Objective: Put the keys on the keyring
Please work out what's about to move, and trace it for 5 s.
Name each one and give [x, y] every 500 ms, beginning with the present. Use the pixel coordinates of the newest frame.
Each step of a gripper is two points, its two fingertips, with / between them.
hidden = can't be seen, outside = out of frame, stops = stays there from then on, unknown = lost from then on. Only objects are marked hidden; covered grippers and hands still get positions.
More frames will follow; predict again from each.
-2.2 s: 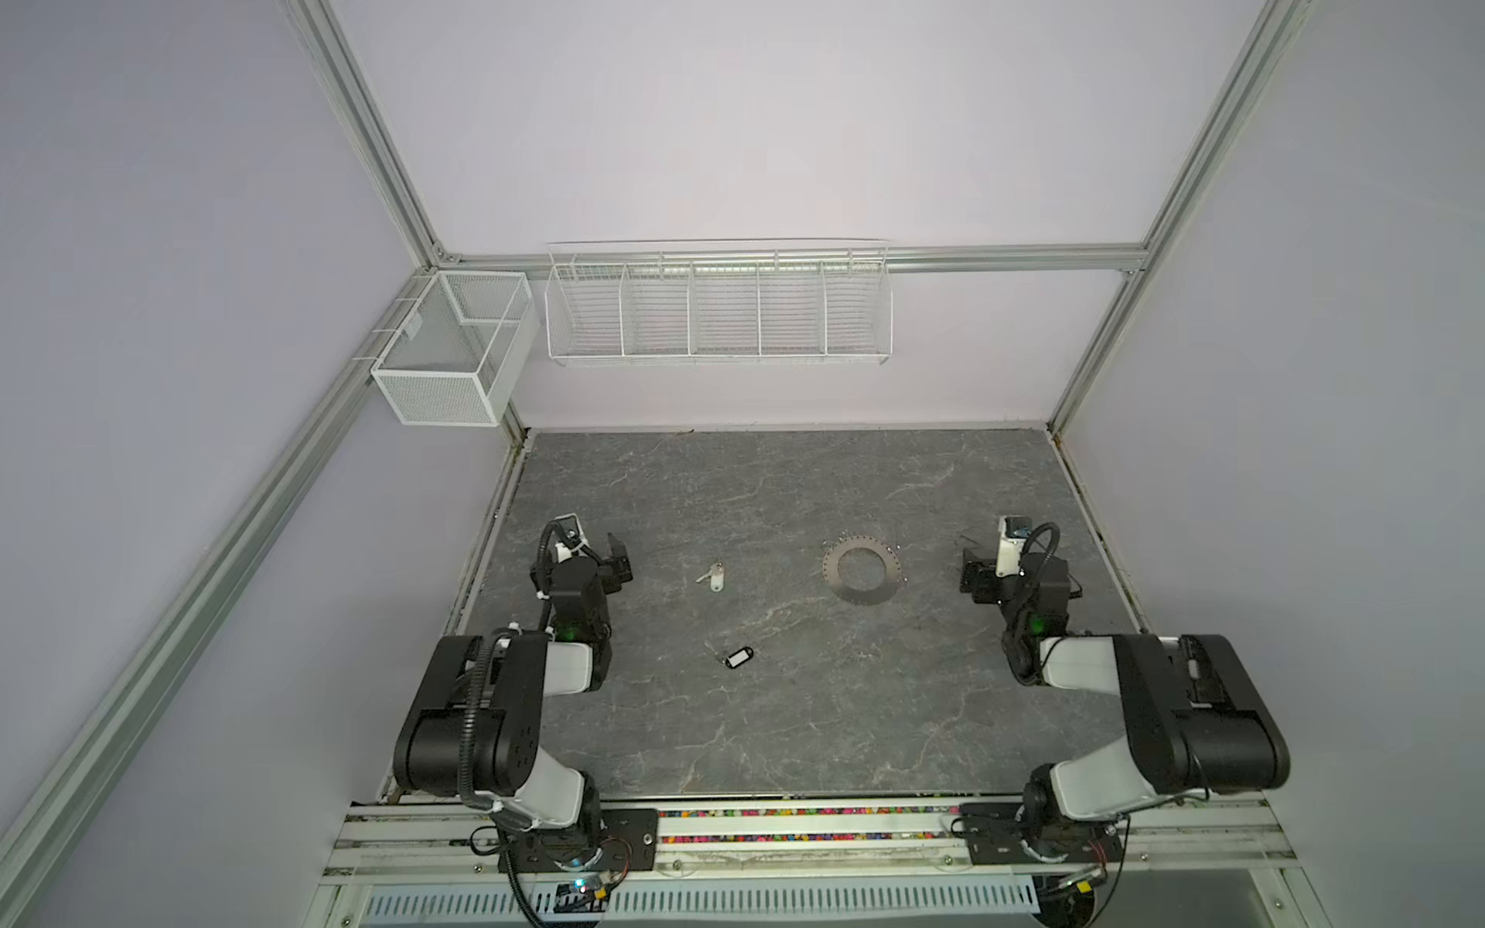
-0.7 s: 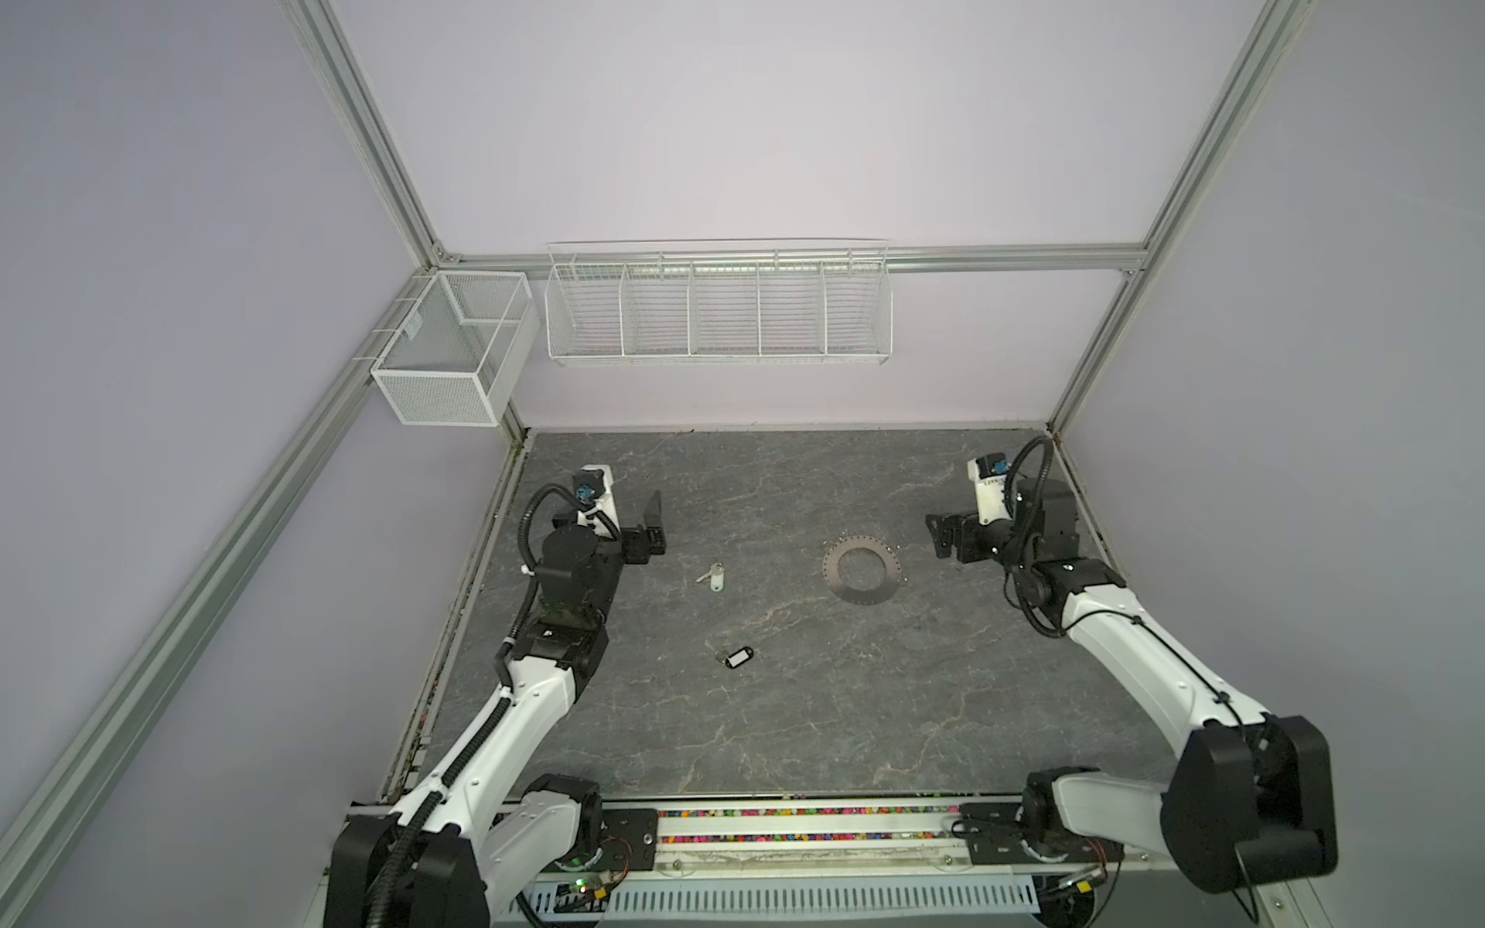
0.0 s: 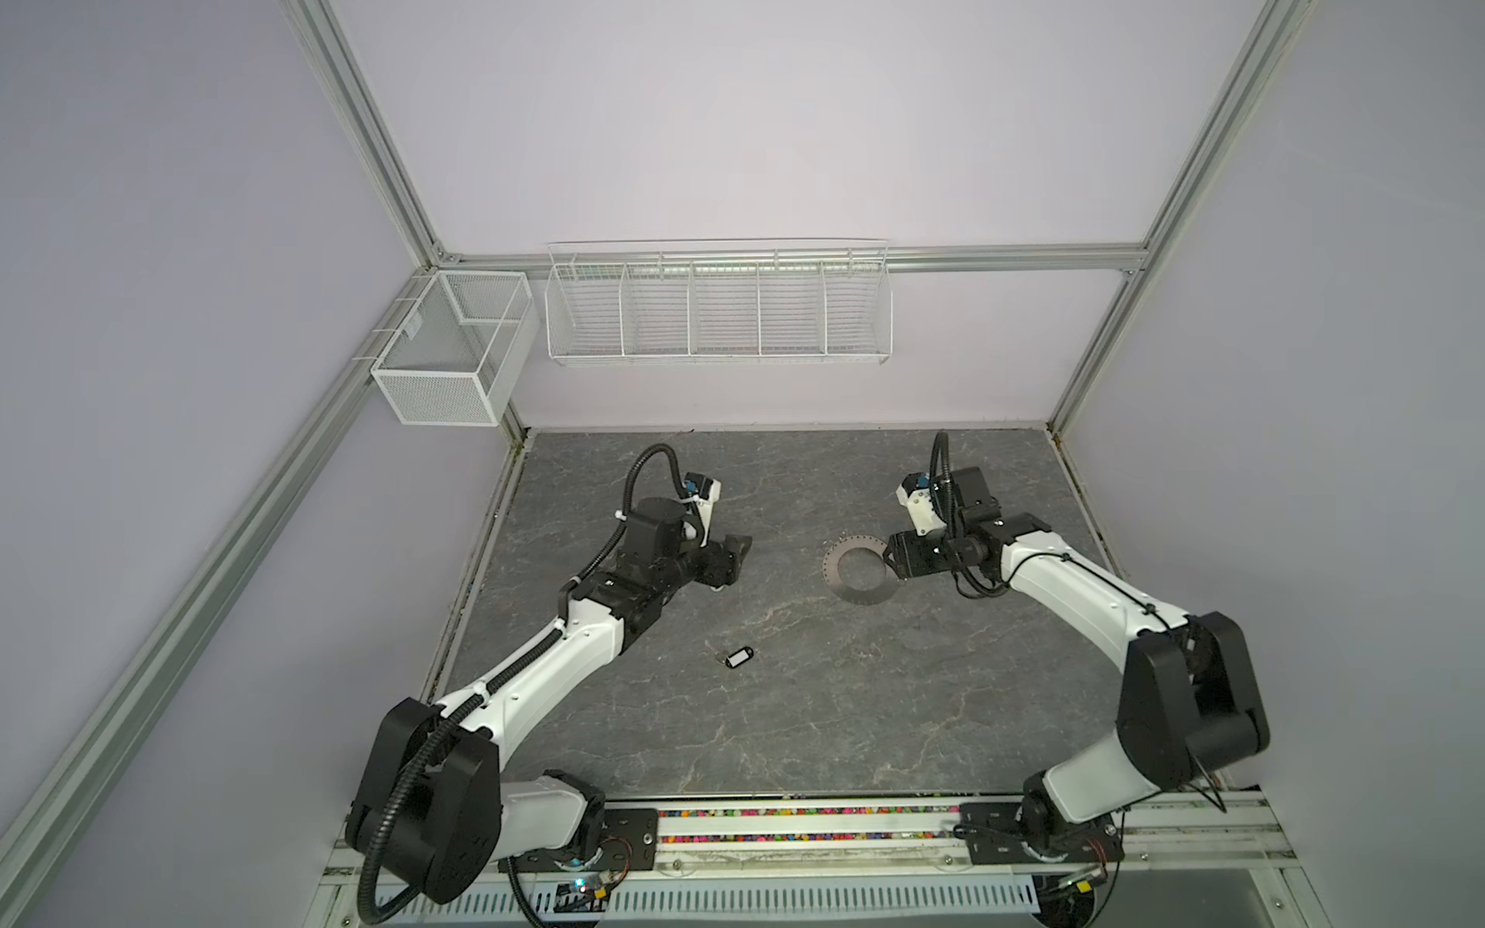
metal keyring disc: [861, 568] [861, 568] [861, 568] [861, 568] [861, 568] [858, 563] [849, 553] [833, 574] [817, 596] [810, 611] [810, 622]
robot's left gripper: [710, 531]/[748, 542] [754, 535]/[786, 547] [758, 536]/[788, 546] [760, 534]/[789, 544] [764, 532]/[790, 540] [764, 532]/[789, 541] [758, 510]/[782, 524] [752, 513]/[774, 533] [765, 531]/[782, 550] [783, 561]/[792, 578] [793, 576]/[799, 593]
robot's right gripper: [885, 559]/[913, 550] [900, 584]/[918, 580] [905, 592]/[917, 589] [901, 582]/[912, 579] [905, 586]/[908, 585] [903, 585]/[904, 585] [878, 548]/[879, 547] [843, 545]/[843, 544] [825, 570]/[825, 569] [823, 587]/[823, 585] [820, 591]/[820, 589]

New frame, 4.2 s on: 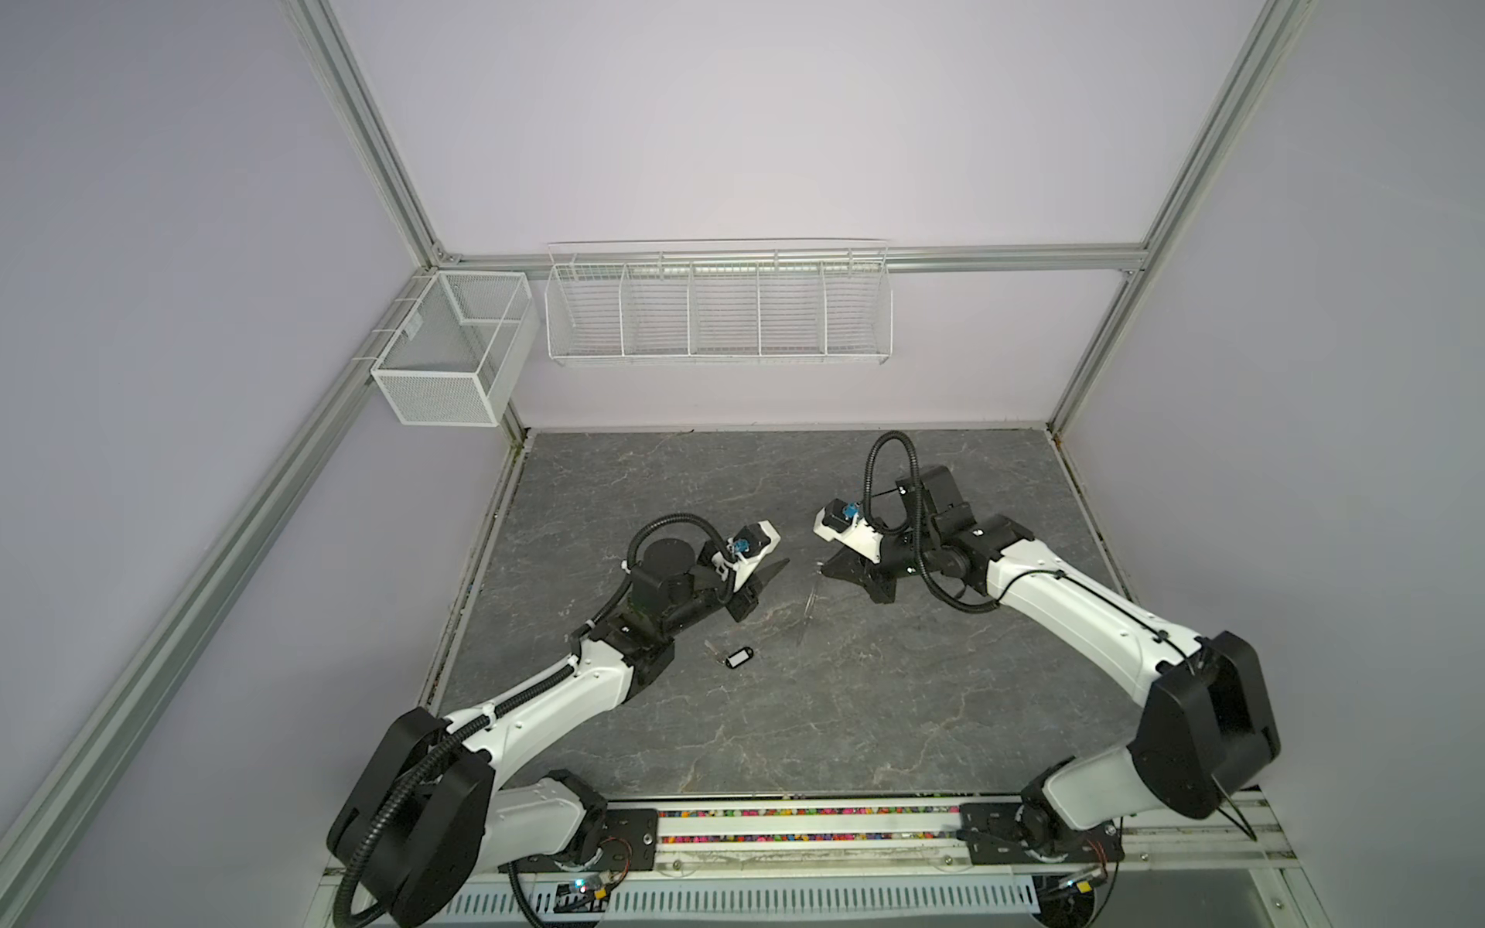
robot's left gripper: [772, 543]/[786, 562] [789, 570]/[796, 587] [795, 577]/[802, 595] [802, 578]/[808, 594] [809, 592]/[810, 594] [808, 585]/[809, 587] [807, 589]/[808, 591] [808, 599]/[809, 601] stops
robot's right gripper: [823, 573]/[823, 571] [822, 584]/[822, 582] [820, 591]/[820, 589] [816, 592]/[816, 590] [815, 593]/[815, 590] [826, 593]/[828, 570] [836, 601]/[838, 578] [839, 601]/[842, 579] [823, 597]/[825, 583] stops

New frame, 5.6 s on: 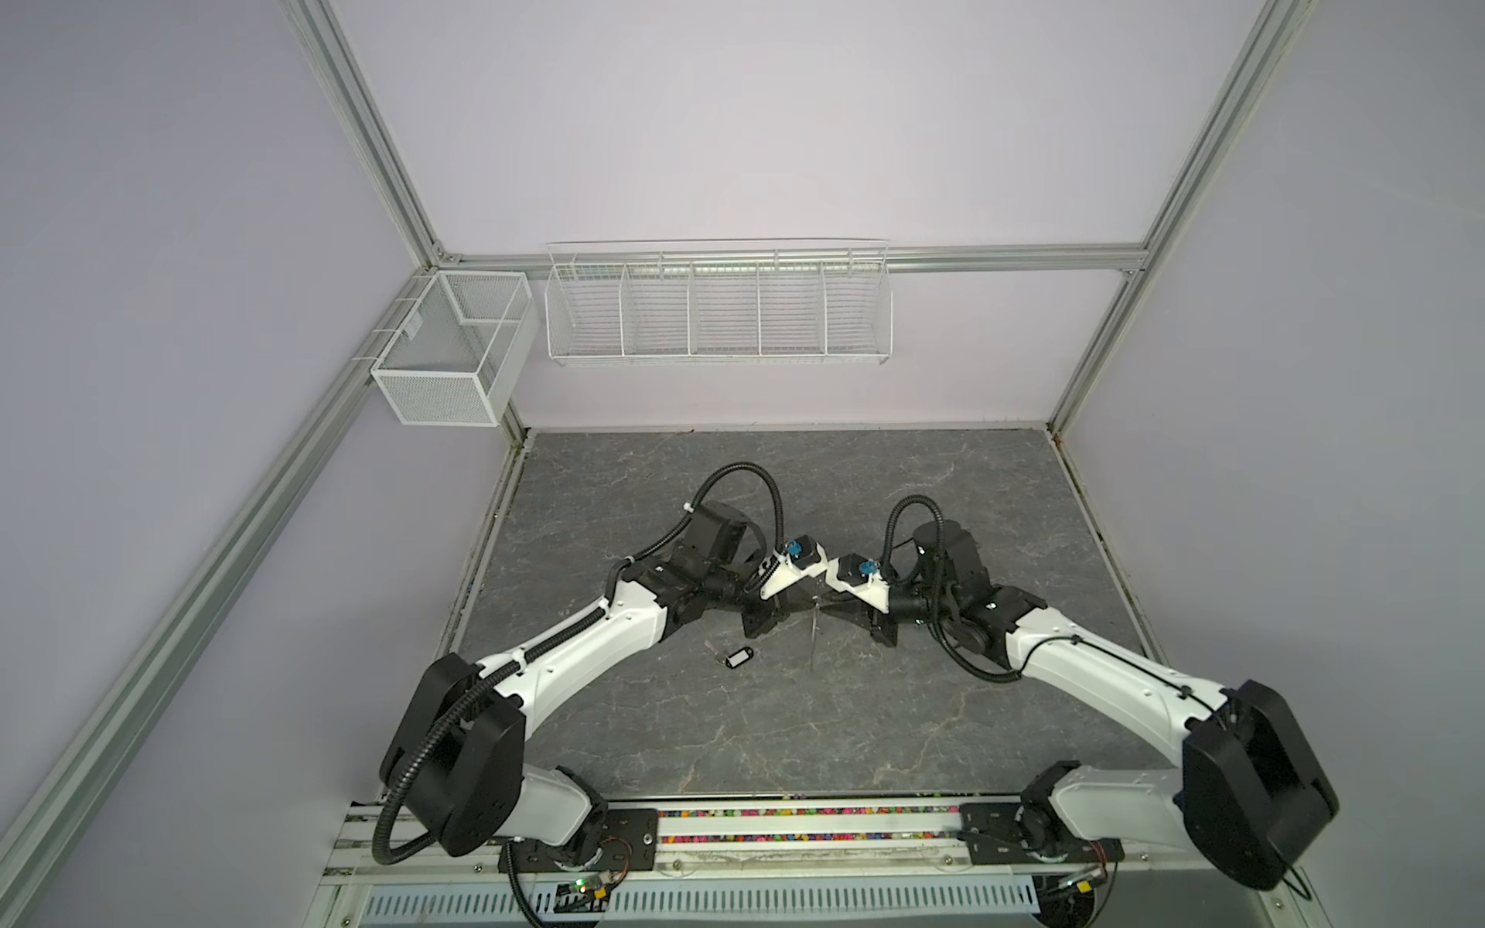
robot's left gripper: [812, 603]/[812, 605] [814, 602]/[814, 603] [814, 602]/[814, 604] [815, 602]/[815, 603] [791, 585]/[796, 598] [794, 579]/[799, 591] [800, 584]/[803, 591] [801, 586]/[802, 588] [796, 575]/[796, 577] [796, 591]/[797, 592] [798, 595]/[799, 596]
robot's right gripper: [820, 609]/[822, 598] [820, 606]/[821, 596] [822, 600]/[824, 589] [821, 600]/[822, 595] [818, 595]/[818, 593] [809, 588]/[810, 586] [806, 583]/[807, 581] [804, 588]/[806, 577] [815, 586]/[819, 566] [810, 597]/[812, 581] [806, 598]/[807, 589]

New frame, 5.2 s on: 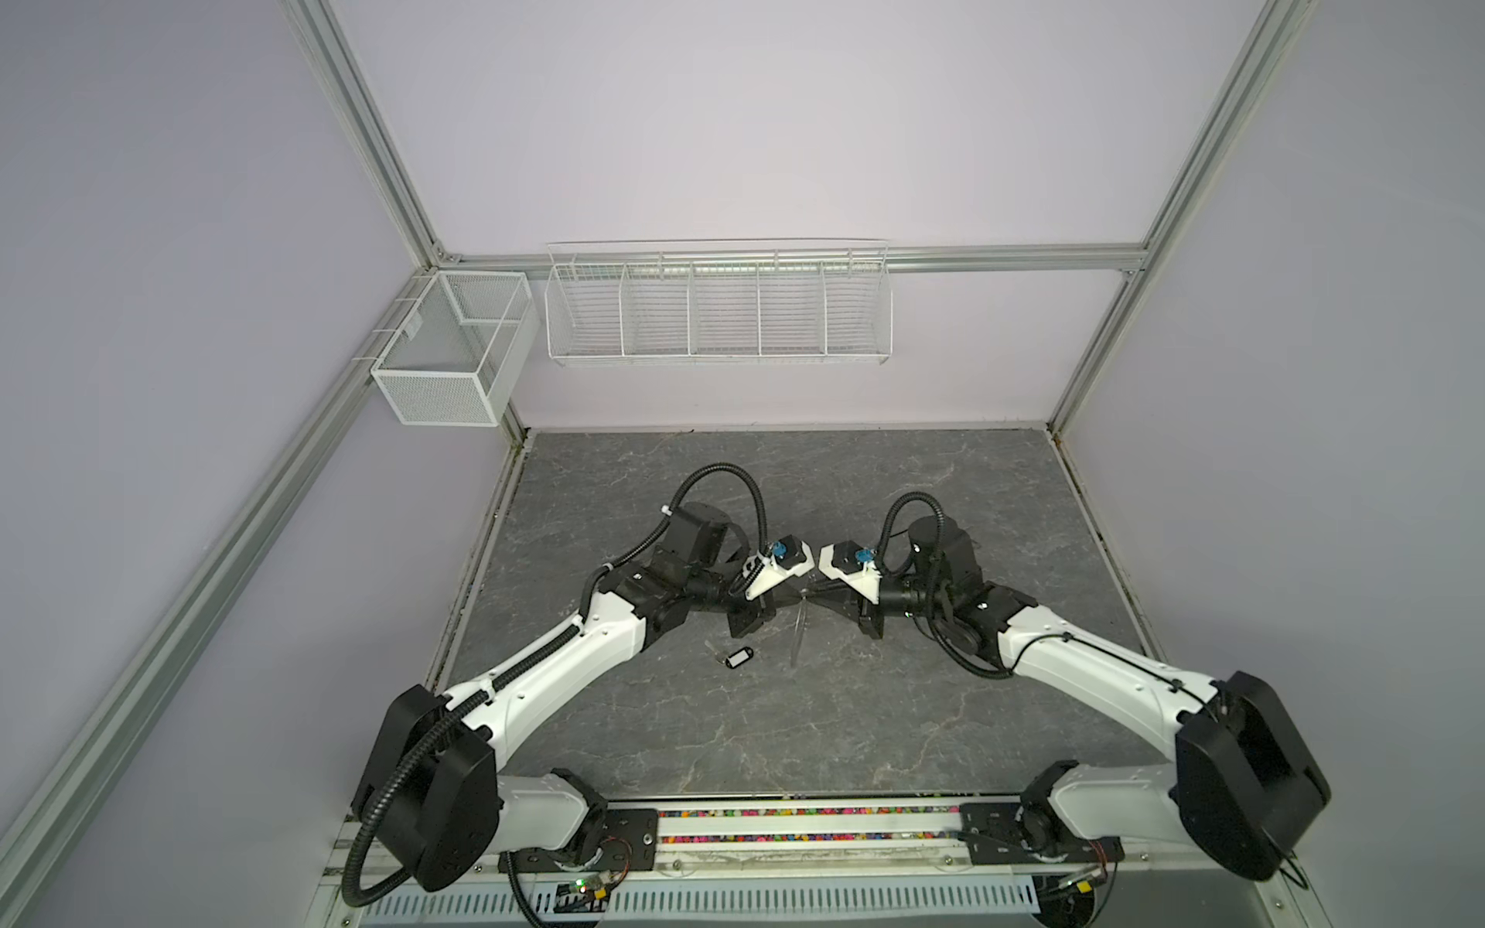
metal keyring disc: [798, 626] [803, 631] [799, 627] [796, 623] [799, 620] [792, 620] [751, 608] [705, 584] [697, 577] stops
robot's left gripper: [798, 597]/[798, 599] [798, 595]/[799, 597] [781, 592]/[786, 604] [792, 581]/[795, 590] [796, 587]/[796, 589] [783, 581]/[783, 583] [757, 570]/[757, 571] [664, 535]/[665, 536] [653, 542]/[654, 544] stops
robot's right gripper: [806, 598]/[807, 589] [806, 596]/[806, 594] [801, 591]/[801, 589] [799, 590]/[799, 587] [800, 591]/[801, 588] [820, 586]/[823, 568] [806, 589]/[812, 573] [748, 656]/[753, 640] [728, 673]/[733, 661] stops

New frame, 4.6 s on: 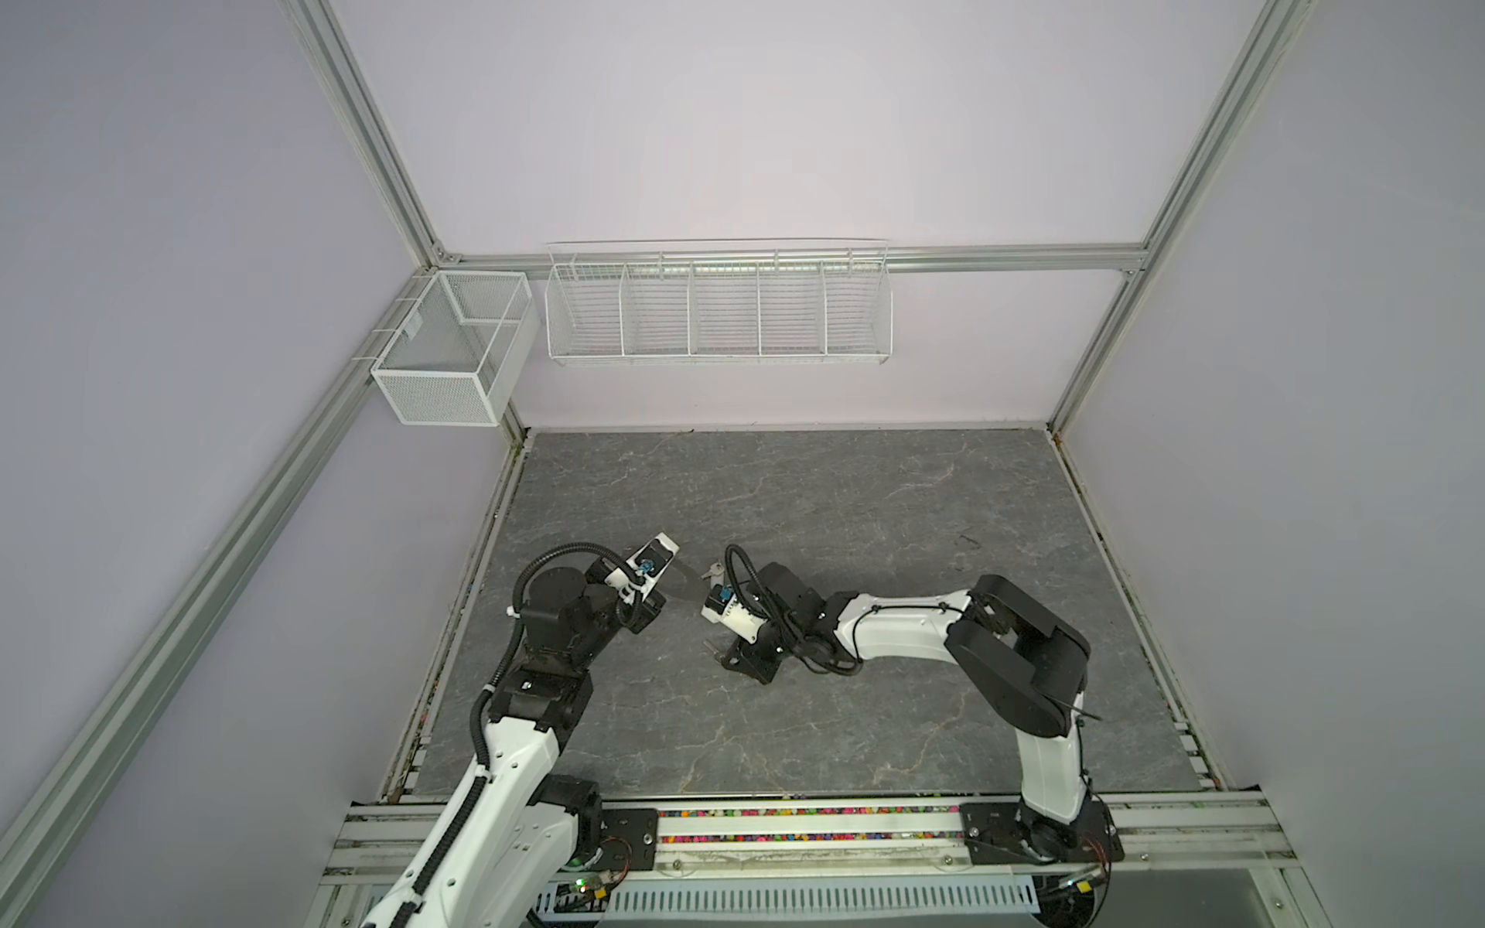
metal keyring disc: [689, 571] [689, 571] [690, 571] [697, 582] [710, 604] [736, 624] [770, 643] [790, 645] [803, 647] stops
key with black tag: [733, 657] [733, 657] [731, 658] [738, 658] [761, 645] [798, 622] [817, 624] [818, 625] stops
robot's left gripper: [658, 551]/[660, 553] [658, 551]/[660, 553] [659, 549]/[660, 551] [667, 552]/[669, 553] [692, 572]/[693, 574] [727, 593]/[729, 595] [771, 606]/[771, 609] [800, 617]/[800, 619] stops
robot's right gripper: [724, 666]/[728, 655] [723, 663]/[725, 658] [728, 663]/[729, 662] [736, 666]/[737, 664] [761, 638]/[761, 636] [801, 613]/[801, 611] [822, 616]/[822, 614] [822, 611]/[822, 609] [818, 613]/[818, 611] [820, 621]/[820, 619] [822, 626]/[822, 624]

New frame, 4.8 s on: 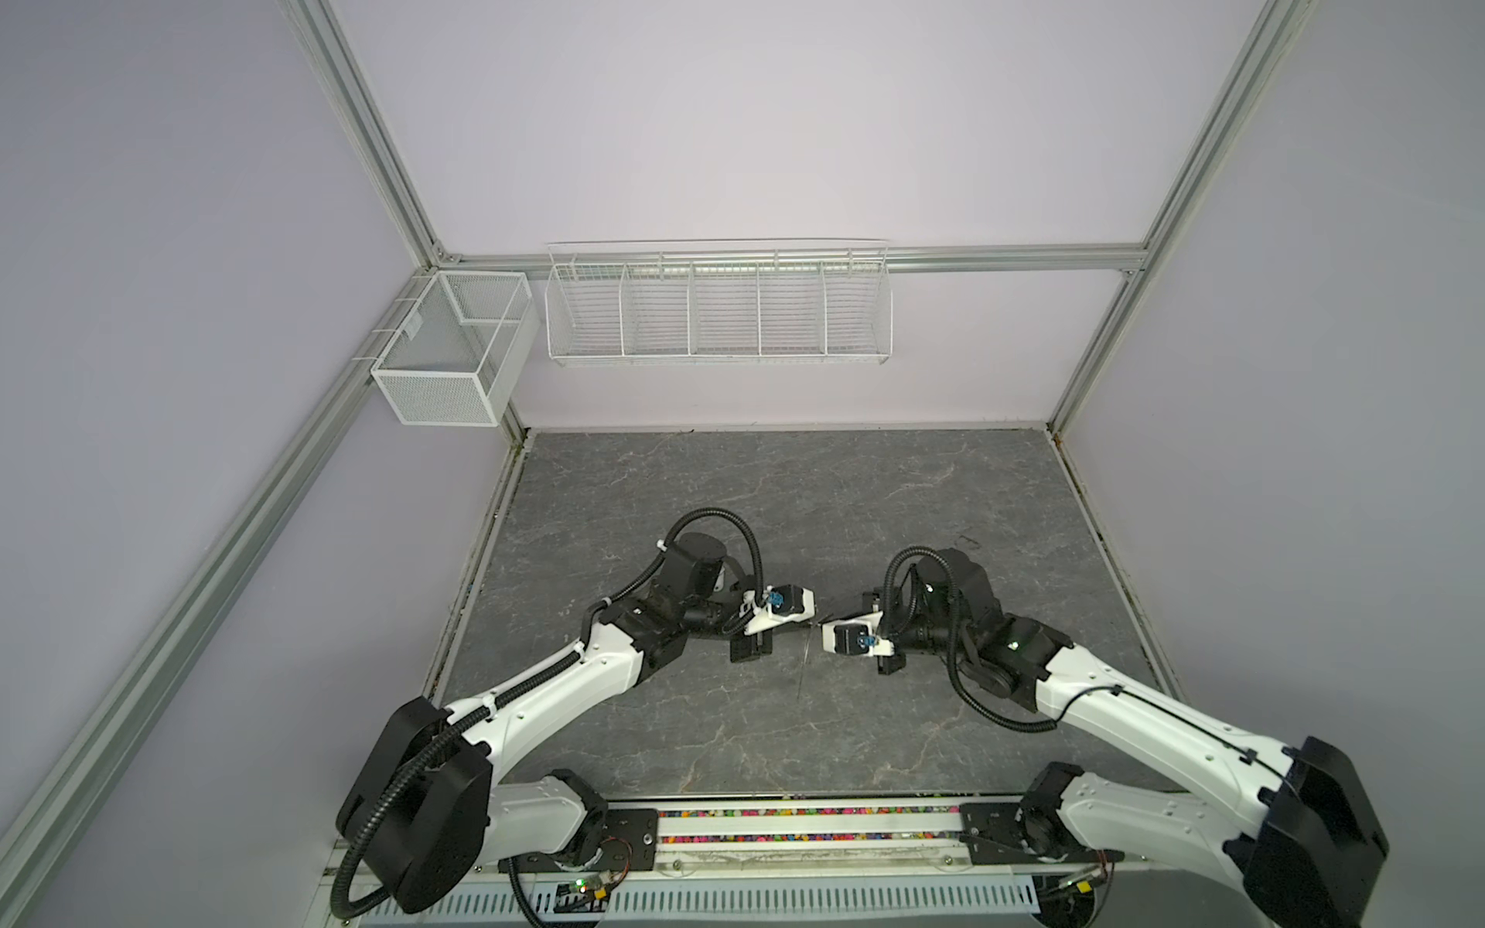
metal keyring disc: [805, 650] [806, 652] [807, 655] [807, 657] [804, 657] [789, 650] [776, 646] stops
key with black tag: [824, 633] [822, 637] [822, 641] [829, 651] [842, 675] stops
robot's left gripper: [806, 623]/[807, 625] [808, 627]/[808, 629] [807, 628]/[807, 631] [807, 627]/[807, 629] [803, 624]/[803, 626] [765, 606]/[766, 608] stops
robot's right gripper: [823, 626]/[822, 624] [823, 629]/[823, 627] [825, 632]/[824, 630] [830, 640]/[829, 638] [837, 632]/[836, 629] [836, 617]/[848, 601] [834, 650]/[852, 642] [832, 666]/[848, 659] stops

